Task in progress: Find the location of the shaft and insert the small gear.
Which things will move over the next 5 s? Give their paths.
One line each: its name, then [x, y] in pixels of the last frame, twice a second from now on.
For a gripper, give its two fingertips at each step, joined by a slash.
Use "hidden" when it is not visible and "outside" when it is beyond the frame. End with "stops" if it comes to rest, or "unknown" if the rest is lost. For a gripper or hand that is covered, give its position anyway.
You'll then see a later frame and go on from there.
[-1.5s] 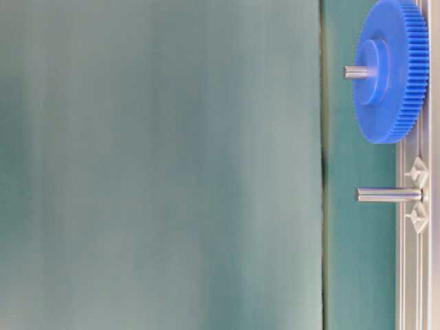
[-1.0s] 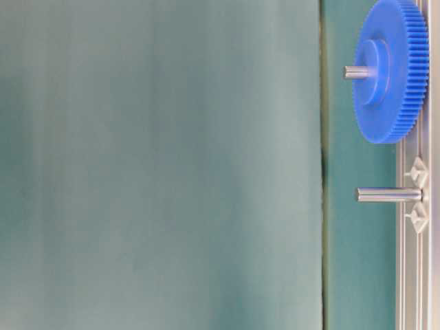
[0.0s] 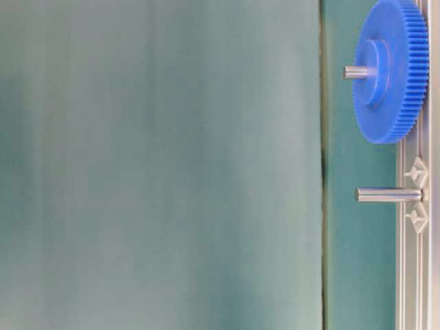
robot's left gripper: outside outside [286, 319]/[287, 324] [348, 286]/[350, 289] [390, 266]/[394, 268] [433, 251]/[438, 254] outside outside outside outside outside

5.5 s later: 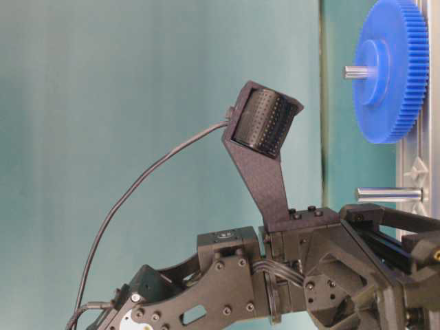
small blue gear: hidden hidden hidden hidden hidden hidden [424, 236] [371, 223] [308, 205] [282, 193] [281, 191]
robot's left gripper: outside outside outside outside outside outside [387, 206]/[430, 228] [327, 204]/[356, 231] [260, 183]/[274, 204] [245, 178]/[257, 196] [243, 175]/[254, 189]

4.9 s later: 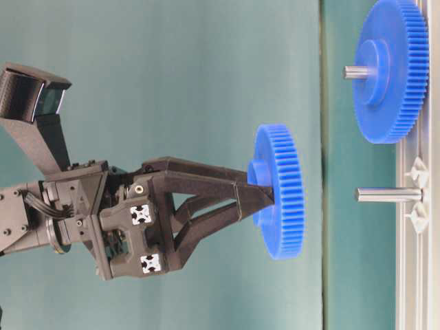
small blue gear: [278, 191] [290, 188] [322, 192] [354, 193] [357, 194] [353, 196] [355, 195] [355, 195] [354, 195] [354, 195] [396, 195]
robot's left gripper: [245, 177]/[256, 192] [255, 175]/[269, 189] [285, 179]/[304, 193] [317, 178]/[341, 191] [319, 184]/[343, 198] [314, 184]/[336, 197] [319, 179]/[342, 191] [319, 184]/[341, 195] [319, 186]/[341, 196] [309, 178]/[335, 188] [307, 169]/[333, 178]

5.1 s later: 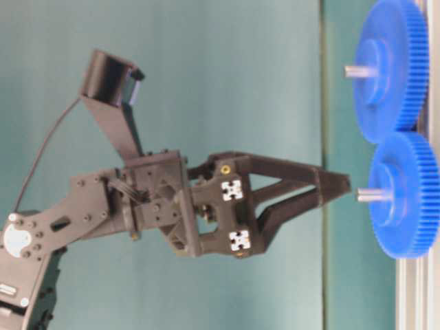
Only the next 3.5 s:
robot's left gripper: [311, 169]/[338, 178] [308, 169]/[335, 179] [284, 179]/[305, 186] [269, 189]/[287, 198] [257, 190]/[272, 199] [230, 191]/[240, 200] stops

